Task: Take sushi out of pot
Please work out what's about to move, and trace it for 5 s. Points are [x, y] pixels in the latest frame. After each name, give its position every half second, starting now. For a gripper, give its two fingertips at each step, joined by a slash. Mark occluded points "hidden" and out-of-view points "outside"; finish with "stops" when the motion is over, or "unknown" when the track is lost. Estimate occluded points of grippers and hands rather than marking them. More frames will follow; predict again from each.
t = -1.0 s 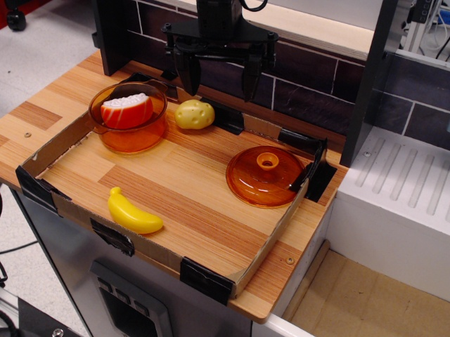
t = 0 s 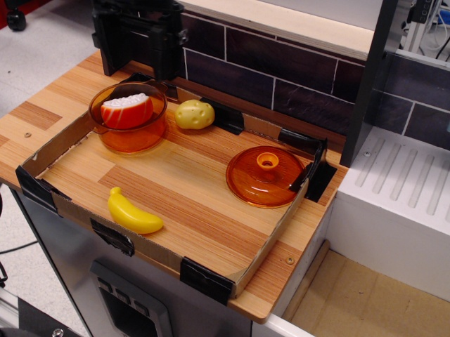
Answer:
orange and white salmon sushi: [127, 112] [127, 112] [127, 112] [127, 112] [127, 112] [130, 117] [129, 117] [123, 93] [154, 110] [179, 140] [209, 185]
black robot gripper: [117, 69]/[161, 81] [112, 69]/[143, 88] [108, 74]/[131, 100] [116, 98]/[137, 122] [118, 103]/[139, 126] [122, 109]/[139, 129] [122, 111]/[136, 128] [118, 82]/[135, 100] [150, 100]/[171, 119] [167, 132]/[199, 149] [191, 184]/[229, 194]

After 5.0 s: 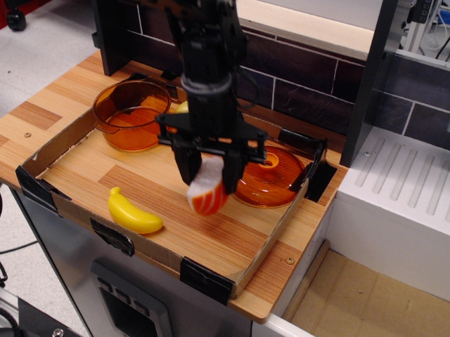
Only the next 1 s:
orange and white salmon sushi: [209, 185] [219, 207] [219, 207]
black robot gripper: [191, 184]/[229, 194] [199, 205]/[241, 216] [191, 204]/[246, 216]

